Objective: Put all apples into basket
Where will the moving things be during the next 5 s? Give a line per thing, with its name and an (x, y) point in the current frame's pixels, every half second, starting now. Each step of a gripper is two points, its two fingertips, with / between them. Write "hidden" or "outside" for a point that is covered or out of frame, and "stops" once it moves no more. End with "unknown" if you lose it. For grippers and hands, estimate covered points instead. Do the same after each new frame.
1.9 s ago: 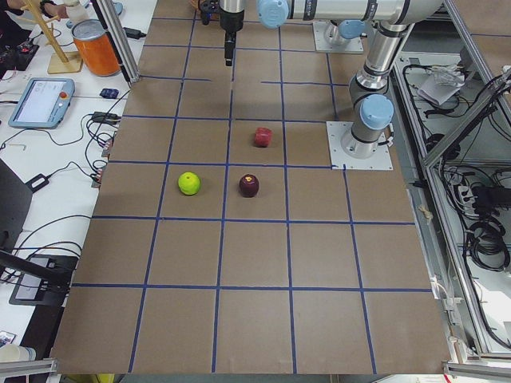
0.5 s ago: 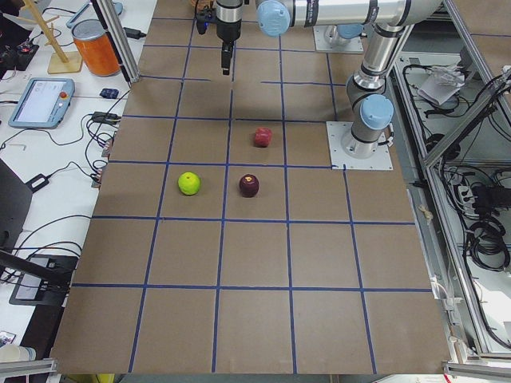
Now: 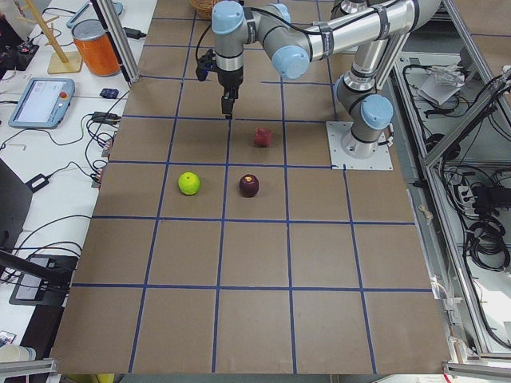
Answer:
red apple: (263, 137) (263, 137) (263, 137) (263, 137) (263, 137) (259, 136) (251, 127) (236, 101) (234, 87) (232, 73) (232, 74)
robot's left gripper: (230, 117)/(235, 99) (244, 131)/(249, 112) (261, 139)/(265, 122) (261, 141)/(264, 125) (263, 146)/(266, 129) (262, 147)/(264, 134) (253, 139)/(254, 125) (236, 107)/(235, 95) (232, 83)/(230, 71) (234, 80)/(232, 69) (230, 75)/(228, 61)
robot's right gripper: (241, 7)/outside (239, 9)/outside (239, 10)/outside (241, 11)/(239, 1) (241, 11)/(239, 1) (241, 11)/(239, 1) (241, 12)/(239, 2) (240, 12)/(238, 2) (244, 9)/outside (251, 4)/outside (251, 4)/outside

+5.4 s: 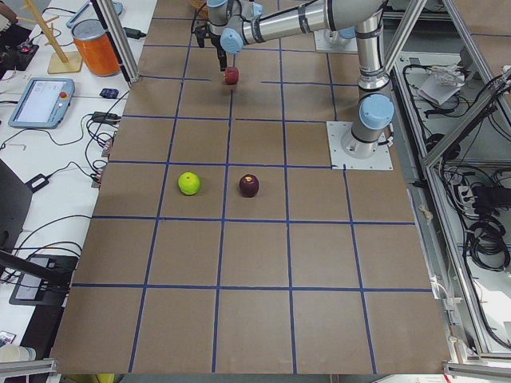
red apple: (232, 75) hidden hidden hidden (230, 75) (224, 58) hidden hidden hidden hidden hidden
dark purple apple: (249, 186) (249, 186) (249, 186) (249, 186) (249, 186) (249, 186) (249, 186) (249, 186) (240, 165) (230, 137) (229, 114)
robot's left gripper: (222, 75)/(219, 59) (223, 102)/(223, 87) (227, 138)/(231, 123) (239, 175)/(245, 156) (250, 192)/(254, 172) (246, 193)/(250, 173) (247, 195)/(251, 175) (246, 194)/(250, 178) (238, 174)/(242, 159) (223, 134)/(224, 120) (218, 103)/(217, 91)
robot's right gripper: (249, 10)/(247, 1) (235, 35)/(233, 25) (234, 64)/(231, 52) (234, 80)/(230, 68) (233, 84)/(230, 72) (226, 73)/(224, 63) (219, 30)/(218, 21) outside outside outside outside

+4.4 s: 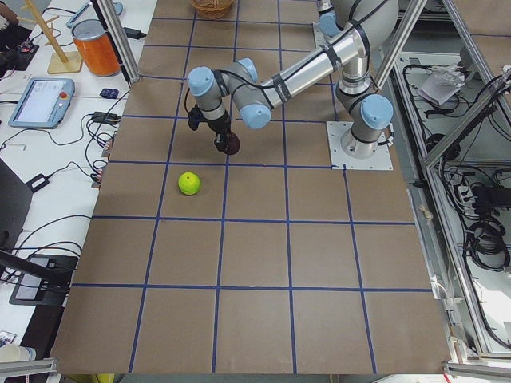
dark purple apple: (230, 144) (229, 121) (228, 98) (228, 75) (228, 76) (229, 76) (230, 77) hidden hidden hidden hidden
robot's left gripper: (226, 145)/(228, 131) (219, 111)/(217, 99) (222, 89)/(220, 78) (228, 82)/(226, 71) (231, 81)/(228, 68) (229, 74)/(225, 61) (225, 82)/(221, 67) (214, 114)/(213, 98) (194, 149)/(197, 132) (185, 181)/(191, 163) (182, 192)/(188, 174)
robot's right gripper: outside outside outside outside outside outside (218, 14)/(215, 4) (223, 40)/(222, 28) (225, 69)/(225, 57) (229, 81)/(230, 69) (228, 81)/(228, 71)

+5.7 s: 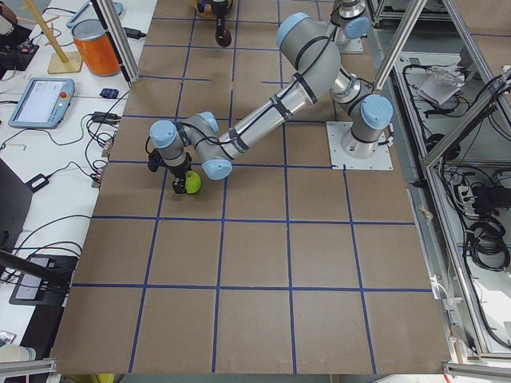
green apple: (190, 183) (193, 173) (203, 141) (218, 97) (229, 75) (234, 77) stops
robot's left gripper: (185, 192)/(190, 173) (188, 189)/(193, 172) (192, 151)/(194, 136) (213, 100)/(212, 88) (230, 82)/(228, 70) (232, 85)/(230, 73) (230, 79)/(227, 65) (234, 67)/(231, 53) (254, 64)/(251, 50) (248, 67)/(248, 51) (239, 66)/(240, 50)
robot's right gripper: (222, 38)/(222, 29) outside outside outside outside outside outside (221, 5)/outside (225, 33)/(225, 23) (226, 65)/(229, 54) (228, 79)/(231, 68)

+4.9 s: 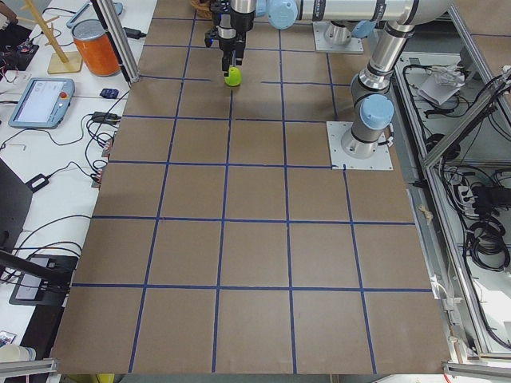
green apple: (233, 77) (233, 77) (233, 74) (226, 50) (223, 37) hidden hidden hidden (215, 6) stops
robot's right gripper: (227, 77)/(230, 66) (232, 85)/(234, 73) (232, 84)/(234, 72) (226, 68)/(228, 58) (217, 26)/(218, 17) (218, 2)/outside outside outside outside (216, 1)/outside (233, 7)/outside

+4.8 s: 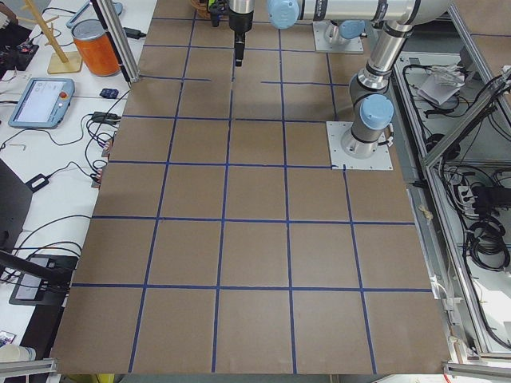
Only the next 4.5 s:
robot's right gripper: (223, 7)/outside (235, 1)/outside outside stops

